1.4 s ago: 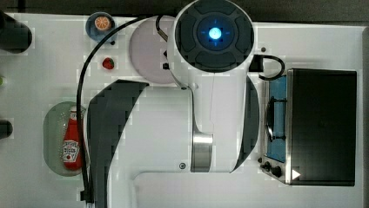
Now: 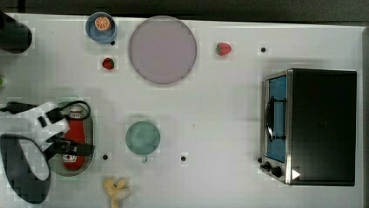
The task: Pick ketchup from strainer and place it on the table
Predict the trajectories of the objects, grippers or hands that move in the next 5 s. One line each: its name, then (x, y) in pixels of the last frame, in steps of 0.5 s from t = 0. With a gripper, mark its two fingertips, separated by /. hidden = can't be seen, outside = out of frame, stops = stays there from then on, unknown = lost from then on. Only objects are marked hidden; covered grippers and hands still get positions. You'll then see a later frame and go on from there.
red ketchup bottle: (74, 139) (74, 139) (74, 139) (75, 139) (77, 139) (79, 137) (82, 120) (120, 108) (201, 106) (215, 111) (198, 117)
gripper: (87, 148)/(56, 142) (61, 143)/(30, 141) (78, 139)/(51, 138) (85, 149)/(61, 146) (82, 149)/(65, 146) (84, 151)/(66, 147) (70, 138)/(49, 133) (129, 110)/(108, 104) (220, 115)/(201, 104) (223, 124)/(207, 115) (201, 130)/(185, 123)

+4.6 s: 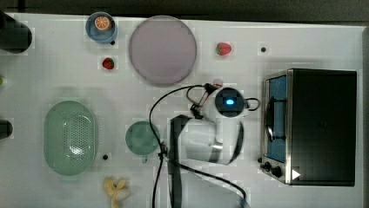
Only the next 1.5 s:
red ketchup bottle: (210, 113) (194, 118) (194, 118) hidden
gripper: (214, 125)/(199, 117) (204, 128)/(184, 119) (211, 127)/(187, 116) (223, 98)/(191, 78)

